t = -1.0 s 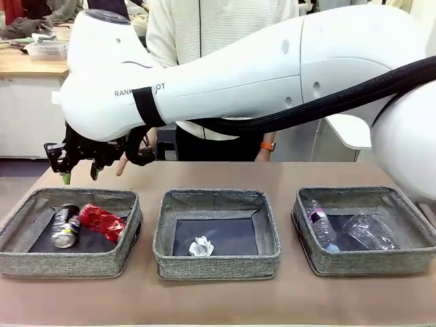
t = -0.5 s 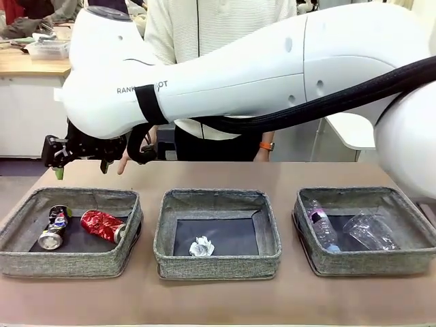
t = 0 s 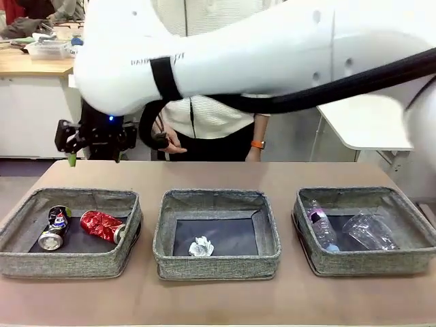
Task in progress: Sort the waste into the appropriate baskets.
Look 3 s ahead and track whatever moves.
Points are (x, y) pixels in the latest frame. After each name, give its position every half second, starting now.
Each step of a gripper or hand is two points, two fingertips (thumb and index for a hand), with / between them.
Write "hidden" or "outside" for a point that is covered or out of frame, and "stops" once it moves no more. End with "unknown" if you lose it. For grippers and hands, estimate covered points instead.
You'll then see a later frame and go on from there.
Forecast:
human hand on the left: (179, 146)/(186, 151) (164, 168)/(158, 178) (162, 168)/(157, 178) (168, 169)/(163, 178) (182, 168)/(177, 178) stops
human hand on the right: (245, 168)/(249, 178) (239, 167)/(243, 177) (240, 168)/(245, 178) (245, 169)/(249, 179) (254, 170)/(258, 180) stops
robot's left gripper: outside outside outside outside (3, 130)/(29, 179) (12, 126)/(36, 174) (11, 125)/(35, 173)
robot's right gripper: (116, 160)/(75, 162) (194, 144)/(151, 133) (238, 155)/(198, 139) (254, 141)/(219, 119) (315, 136)/(299, 93) (377, 159)/(383, 111) (372, 161)/(374, 113)

